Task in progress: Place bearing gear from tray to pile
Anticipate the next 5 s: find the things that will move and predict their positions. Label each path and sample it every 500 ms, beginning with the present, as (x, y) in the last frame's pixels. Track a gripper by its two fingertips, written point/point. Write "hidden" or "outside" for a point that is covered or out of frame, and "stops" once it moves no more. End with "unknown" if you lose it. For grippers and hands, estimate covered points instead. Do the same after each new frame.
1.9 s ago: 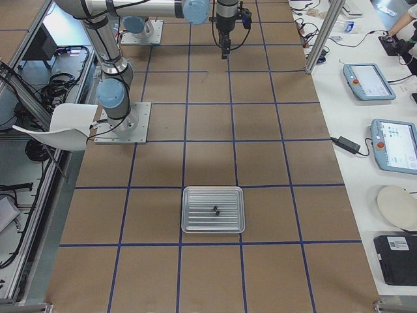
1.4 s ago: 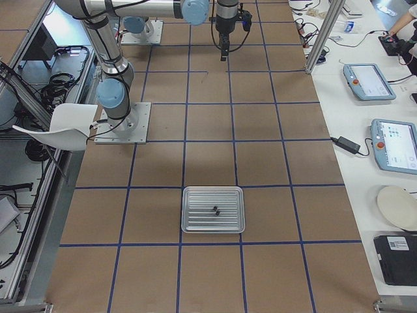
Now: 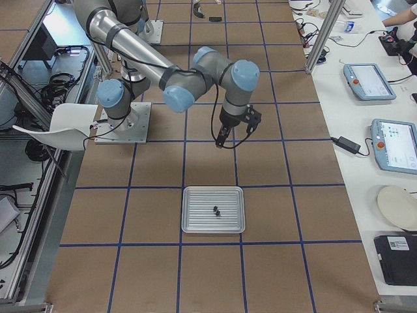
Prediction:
small black bearing gear: (215, 209) hidden hidden (215, 209) (215, 209) (215, 209) (214, 209) (214, 203) (216, 186) (221, 139) (225, 93)
robot's right gripper: (227, 133)/(219, 150) (223, 178)/(216, 197) (218, 195)/(211, 214) (216, 198)/(208, 215) (218, 200)/(211, 215) (218, 201)/(212, 214) (216, 205)/(213, 211) (216, 205)/(214, 210) (221, 183)/(219, 187) (228, 135)/(227, 139) (225, 92)/(224, 95)

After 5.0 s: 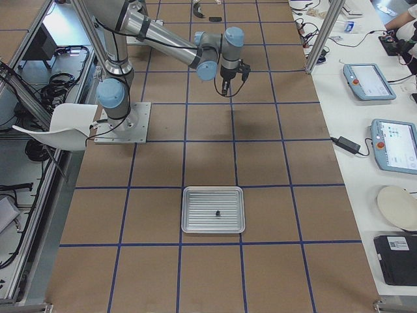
small black bearing gear: (225, 94) (218, 81) (212, 69) (208, 63) stops
robot's left gripper: outside outside outside outside outside/(224, 2) (219, 12)/(218, 21) (212, 35)/(212, 43) (208, 48)/(208, 57) (207, 54)/(207, 63) (206, 57)/(206, 64) (206, 59)/(206, 65)
robot's right gripper: (225, 93)/(224, 97) (213, 67)/(212, 70) (209, 57)/(208, 60) (216, 55)/(214, 64) (224, 71)/(222, 83) (226, 109)/(226, 124) (221, 147)/(219, 164) (220, 184)/(218, 203) (218, 202)/(217, 219) (218, 205)/(217, 217) (217, 209)/(217, 214)

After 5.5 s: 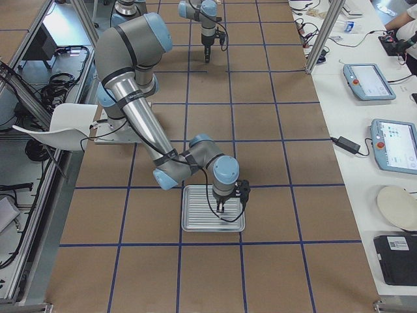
small black bearing gear: (207, 61) (217, 46) hidden hidden hidden hidden hidden hidden hidden hidden hidden
small black bearing gear: (220, 209) (236, 150) (234, 108) (220, 75) (211, 57) (212, 60) (212, 63) stops
robot's left gripper: (208, 60)/(208, 62) (218, 48)/(218, 50) (225, 23)/(225, 25) (221, 8)/(221, 10) (218, 6)/(217, 8) (217, 10)/(216, 11) (216, 11)/(215, 12) (217, 7)/(215, 12) outside/(226, 3) (234, 11)/(234, 19) (227, 35)/(228, 44)
robot's right gripper: (222, 200)/(221, 205) (239, 152)/(239, 156) (236, 92)/(236, 96) (218, 60)/(217, 63) (210, 53)/(209, 56) (213, 51)/(210, 57) (226, 55)/(223, 66) (233, 58)/(230, 71) (231, 43)/(230, 55) stops

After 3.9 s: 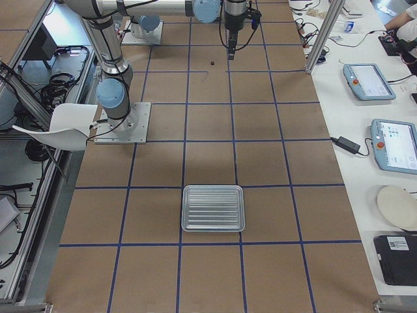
robot's left gripper: outside/(222, 5) (234, 5)/(234, 12) (228, 29)/(229, 38) (220, 49)/(221, 57) (214, 54)/(215, 63) (213, 57)/(214, 64) (212, 58)/(213, 64) (211, 60)/(212, 65) (215, 58)/(215, 60) (228, 31)/(228, 33) (229, 3)/(229, 5)
robot's right gripper: (232, 46)/(231, 58) (229, 43)/(230, 55) (231, 46)/(232, 59) (230, 42)/(232, 55) (228, 46)/(230, 59) (233, 49)/(236, 62) (229, 51)/(232, 63) (213, 49)/(217, 60) (213, 48)/(217, 60) (205, 45)/(210, 56) (206, 47)/(210, 58)

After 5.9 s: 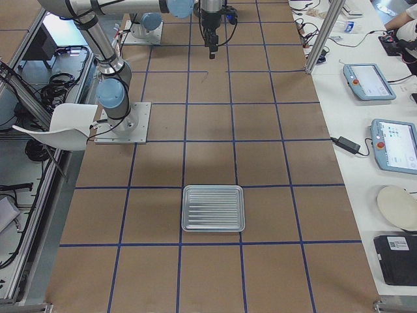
robot's left gripper: (219, 2)/(219, 4) (217, 7)/(217, 8) (217, 8)/(216, 9) (215, 10)/(214, 11) (215, 9)/(214, 11) (218, 3)/(216, 7) outside outside outside outside outside
robot's right gripper: (208, 48)/(212, 59) (209, 45)/(213, 56) (210, 39)/(214, 51) (210, 38)/(214, 51) (211, 38)/(214, 51) (211, 38)/(213, 51) (211, 38)/(213, 51) (211, 38)/(213, 51) (211, 38)/(214, 51) (213, 38)/(215, 51) (222, 39)/(225, 51)

